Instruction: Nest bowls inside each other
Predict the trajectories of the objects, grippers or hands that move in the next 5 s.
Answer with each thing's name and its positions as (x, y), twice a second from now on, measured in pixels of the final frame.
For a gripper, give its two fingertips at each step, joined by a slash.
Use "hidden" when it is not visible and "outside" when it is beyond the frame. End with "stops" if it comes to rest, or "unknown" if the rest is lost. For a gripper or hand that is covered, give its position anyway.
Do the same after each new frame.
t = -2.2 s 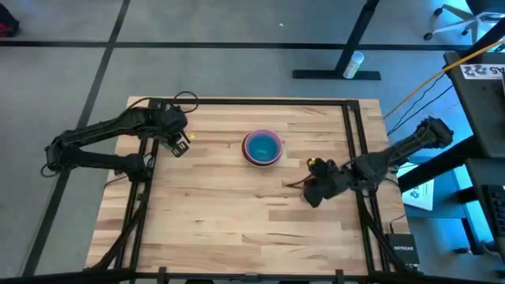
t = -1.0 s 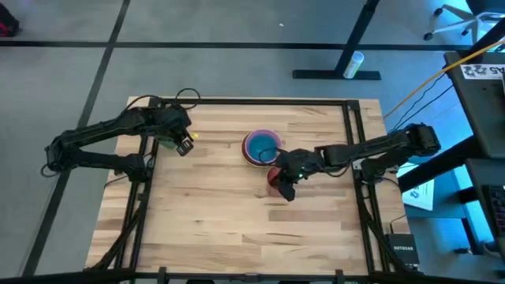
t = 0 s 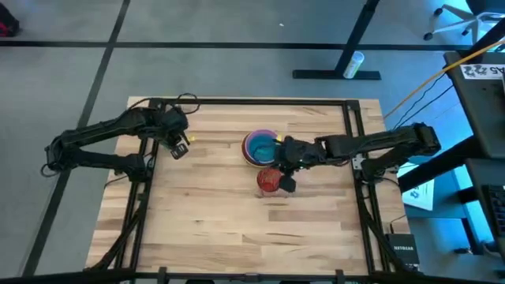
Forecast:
green cup: (169, 138) hidden hidden hidden hidden hidden (213, 134) (229, 137) (247, 148) (262, 164) (265, 169)
left gripper: (165, 140)/(170, 133) (165, 138)/(170, 133) (166, 137)/(169, 132) (168, 136)/(171, 132) (175, 136)/(178, 132) (185, 136)/(187, 132) (205, 136)/(207, 132) (221, 138)/(223, 134) (238, 148)/(240, 144) (253, 163)/(256, 160) (256, 168)/(260, 165)
right gripper: (280, 177)/(274, 167) (287, 169)/(283, 161) (294, 162)/(291, 155) (299, 158)/(297, 152) (299, 157)/(299, 153) (300, 155)/(300, 153) (301, 150)/(301, 148) stops

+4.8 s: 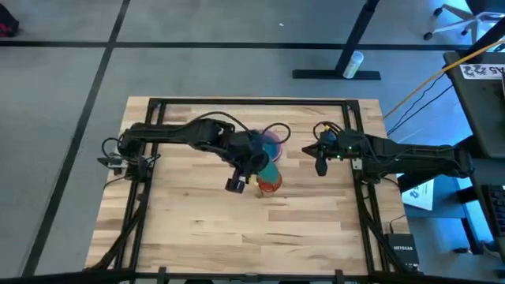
translucent red cup: (269, 182) (265, 179) (263, 181) (261, 183) (261, 183) stops
green cup: (267, 170) (262, 167) (261, 175) (261, 180) (260, 182) stops
left gripper: (258, 169)/(261, 166) (254, 167)/(257, 164) (253, 173)/(256, 170) (253, 179)/(256, 176) (251, 180)/(259, 174) (239, 160)/(242, 155) (233, 158)/(233, 156) (226, 163)/(226, 161) (216, 159)/(216, 157) (207, 154)/(207, 152) (206, 154)/(206, 152)
right gripper: (301, 150)/(301, 148) (301, 151)/(301, 149) (301, 151)/(301, 150) (301, 152)/(301, 151) (301, 154)/(301, 152) (305, 153)/(305, 152) (307, 156)/(307, 154) (302, 159)/(302, 157) (294, 175)/(293, 173) (283, 186)/(282, 185) (276, 185)/(275, 184)

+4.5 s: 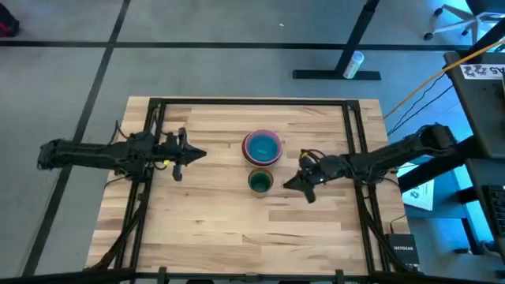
translucent red cup: (260, 183) (257, 183) (254, 182) (249, 182) (240, 183) (237, 182) (234, 180) (230, 175) stops
green cup: (260, 182) (257, 182) (253, 182) (249, 182) (240, 183) (238, 182) (234, 180) (230, 174) stops
right gripper: (283, 186)/(282, 185) (276, 185)/(275, 184) (269, 184)/(268, 183) (261, 184)/(260, 182) (255, 188)/(255, 186) (252, 194)/(251, 193) (242, 193)/(241, 191) (240, 184)/(239, 183) (244, 174)/(244, 172) (259, 155)/(257, 153) (264, 154)/(259, 149)

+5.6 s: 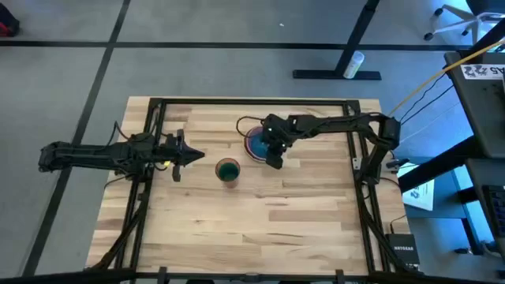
blue bowl: (263, 145) (266, 154) (268, 162) (268, 166) stops
pink bowl: (264, 144) (266, 153) (268, 162) (269, 165) stops
dark red bowl with white rim: (263, 145) (265, 154) (267, 163) (267, 167) stops
left gripper: (205, 155)/(205, 154) (205, 155)/(205, 154) (205, 155)/(205, 154) (205, 155)/(205, 154) (199, 155)/(199, 153) stops
right gripper: (270, 160)/(266, 154) (270, 168)/(268, 164) (272, 177)/(269, 173) (273, 181)/(270, 176) (277, 175)/(273, 171) (287, 163)/(286, 161) (296, 157)/(296, 155) (304, 153)/(304, 152) (309, 153)/(309, 151) (311, 154)/(311, 152) (309, 158)/(309, 156)

